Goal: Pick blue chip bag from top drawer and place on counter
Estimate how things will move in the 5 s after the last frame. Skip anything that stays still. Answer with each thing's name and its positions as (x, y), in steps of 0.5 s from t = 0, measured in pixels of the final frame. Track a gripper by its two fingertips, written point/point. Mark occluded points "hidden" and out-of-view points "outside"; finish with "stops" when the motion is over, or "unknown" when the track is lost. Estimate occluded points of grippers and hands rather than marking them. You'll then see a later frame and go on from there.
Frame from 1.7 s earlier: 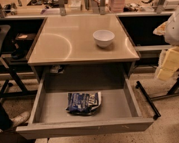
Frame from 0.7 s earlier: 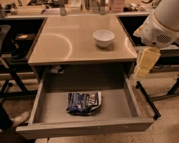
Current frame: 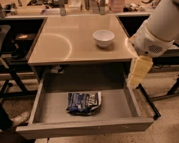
robot gripper: (131, 87)/(129, 41) (114, 99)/(113, 55) (108, 104)/(107, 60) (98, 107)/(101, 68) (92, 111)/(97, 73) (89, 113)/(94, 78) (86, 116)/(91, 82) (84, 118)/(89, 86) (83, 119)/(88, 89) (81, 120)/(87, 90) (81, 120)/(86, 92)

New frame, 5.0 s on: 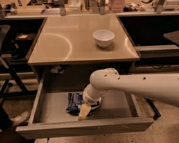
blue chip bag: (84, 104) (83, 104) (82, 104) (81, 103) (80, 101) (79, 98) (79, 94) (76, 82) (72, 67) (68, 54) (65, 44)
robot gripper: (81, 120)/(86, 92) (80, 116)/(84, 98) (80, 113)/(83, 101) (80, 110)/(82, 102) (79, 107)/(81, 100) (78, 103)/(80, 96) (77, 99)/(80, 92) (74, 89)/(76, 81) (70, 73)/(73, 66) (67, 60)/(69, 53) (63, 51)/(65, 44)

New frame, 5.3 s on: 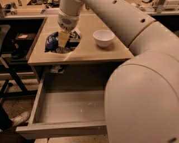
blue chip bag: (63, 41) (60, 39) (58, 39) (58, 40) (59, 43) stops
robot gripper: (62, 47)/(63, 41) (59, 45)/(61, 39) (56, 44)/(59, 38) (57, 45)/(59, 39) (57, 47)/(60, 41) (57, 47)/(60, 41) (57, 47)/(60, 41) (57, 49)/(60, 39) (56, 53)/(62, 33) (58, 46)/(63, 26) (60, 29)/(65, 10)

